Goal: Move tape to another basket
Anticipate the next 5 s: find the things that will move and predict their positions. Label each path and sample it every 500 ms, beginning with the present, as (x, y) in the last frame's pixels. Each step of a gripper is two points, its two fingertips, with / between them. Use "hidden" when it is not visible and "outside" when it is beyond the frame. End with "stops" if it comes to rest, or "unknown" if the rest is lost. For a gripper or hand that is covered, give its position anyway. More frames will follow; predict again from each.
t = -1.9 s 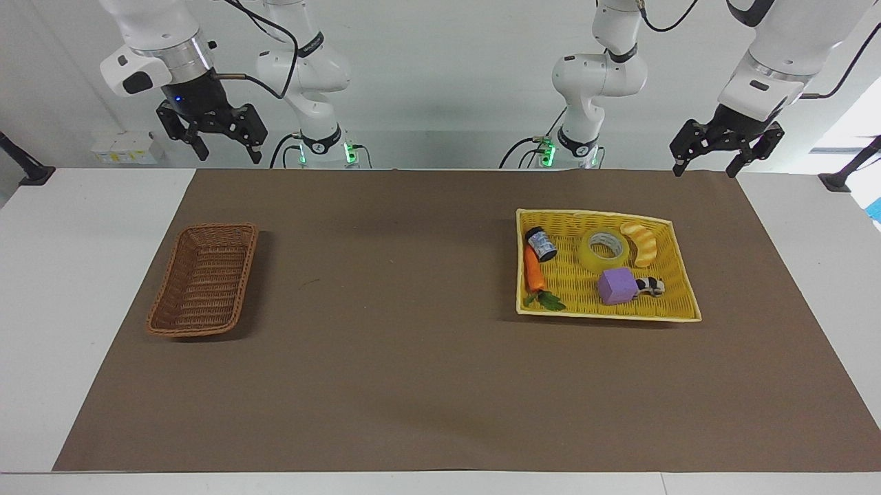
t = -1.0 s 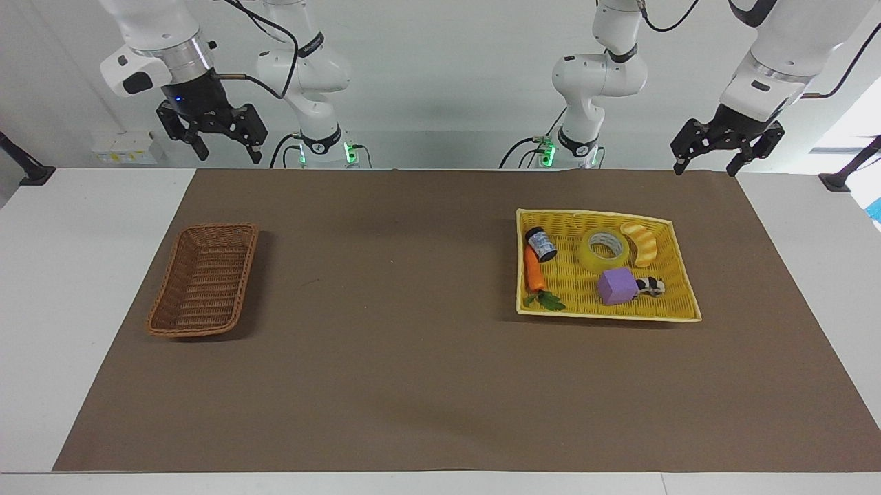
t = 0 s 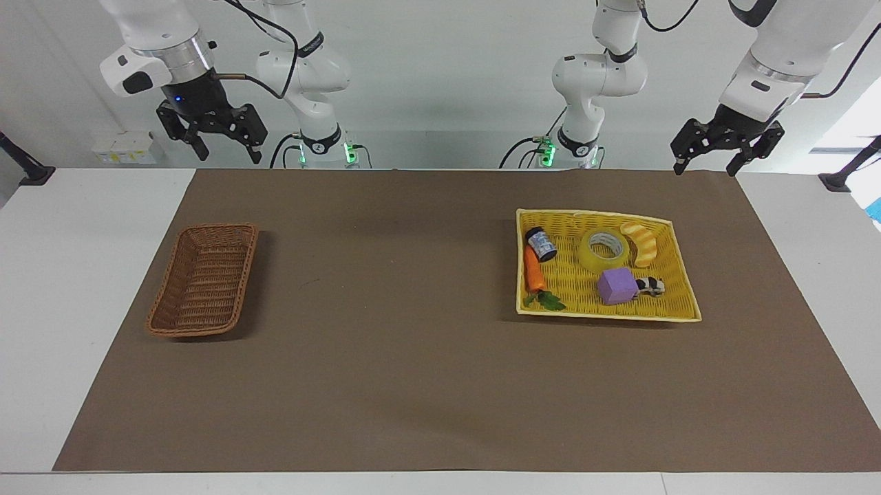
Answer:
yellow tape roll: (604, 250) (604, 250) (604, 250) (604, 250) (604, 250) (604, 250) (604, 250) (604, 250) (604, 250) (600, 245) (626, 223)
robot's left gripper: (681, 171)/(730, 172) (681, 171)/(730, 172) (681, 171)/(730, 172) (681, 171)/(730, 171) (681, 171)/(730, 171) (680, 177)/(729, 177) (654, 200)/(700, 205) (635, 215)/(674, 228) (613, 241)/(644, 252) (609, 252)/(621, 256) (638, 233)/(647, 237)

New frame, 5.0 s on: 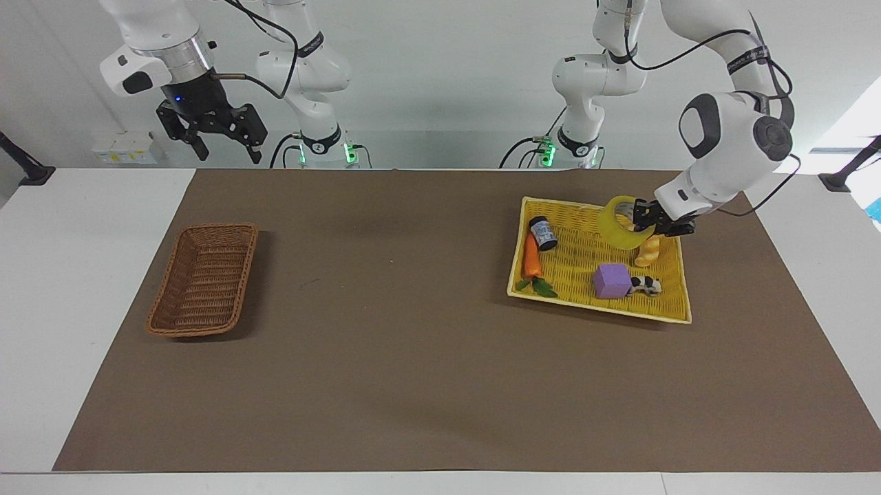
yellow tape roll: (626, 223) (673, 201) (694, 199) (659, 202) (561, 182) (494, 175) (458, 178) (440, 184) (434, 189) (420, 193) (388, 204)
robot's left gripper: (638, 233)/(647, 237) (686, 210)/(697, 211) (708, 204)/(719, 202) (674, 207)/(685, 206) (577, 194)/(588, 193) (503, 178)/(513, 178) (465, 188)/(475, 189) (449, 195)/(459, 197) (446, 199)/(455, 201) (434, 196)/(447, 200) (440, 174)/(476, 187)
robot's right gripper: (207, 156)/(257, 159) (205, 155)/(254, 159) (185, 148)/(232, 153) (239, 161)/(290, 158) (329, 210)/(374, 199) (389, 207)/(429, 191) (409, 204)/(444, 183) (405, 206)/(438, 180) (405, 203)/(436, 179) (417, 197)/(423, 193) (396, 206)/(396, 206)

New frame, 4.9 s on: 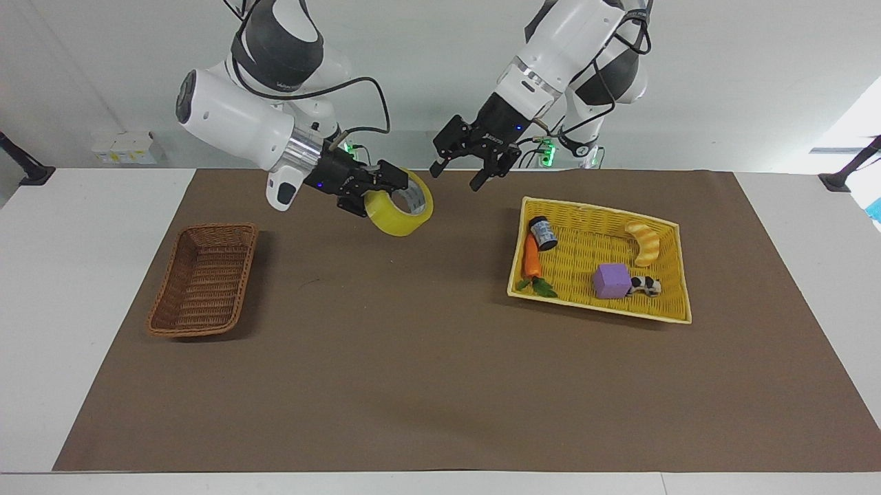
yellow tape roll: (399, 202) (321, 213) (224, 246) (213, 269) (207, 282) (208, 282) (207, 285) (195, 300) stops
robot's left gripper: (435, 175)/(471, 188) (519, 207)/(554, 209) (621, 219)/(664, 220) (673, 202)/(723, 205) (675, 189)/(725, 192) (682, 186)/(732, 189) stops
robot's right gripper: (401, 205)/(401, 205) (323, 218)/(323, 218) (230, 252)/(230, 252) (210, 279)/(210, 279) (214, 284)/(215, 284) (208, 285)/(219, 279) (182, 287)/(203, 275) (169, 278)/(209, 264) (181, 264)/(229, 257) (237, 227)/(282, 230) (232, 167)/(277, 174)

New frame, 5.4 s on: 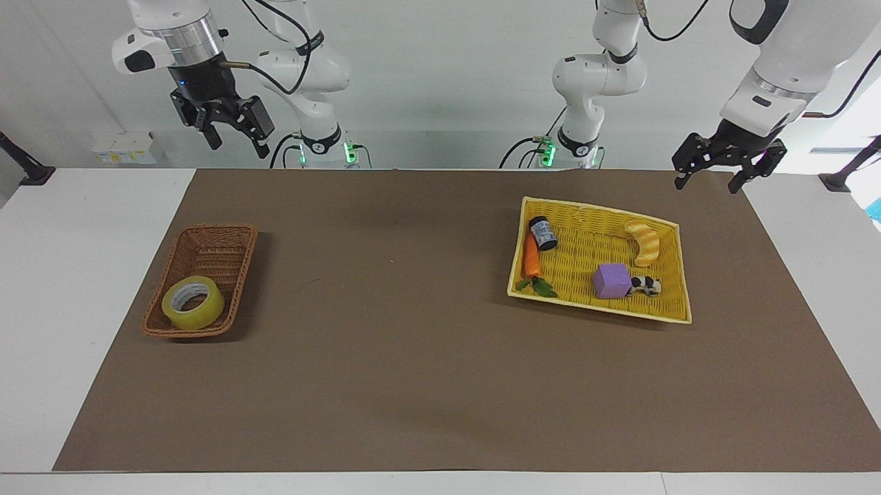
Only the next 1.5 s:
robot's right gripper: (219, 147)/(263, 155) (199, 153)/(243, 161) stops

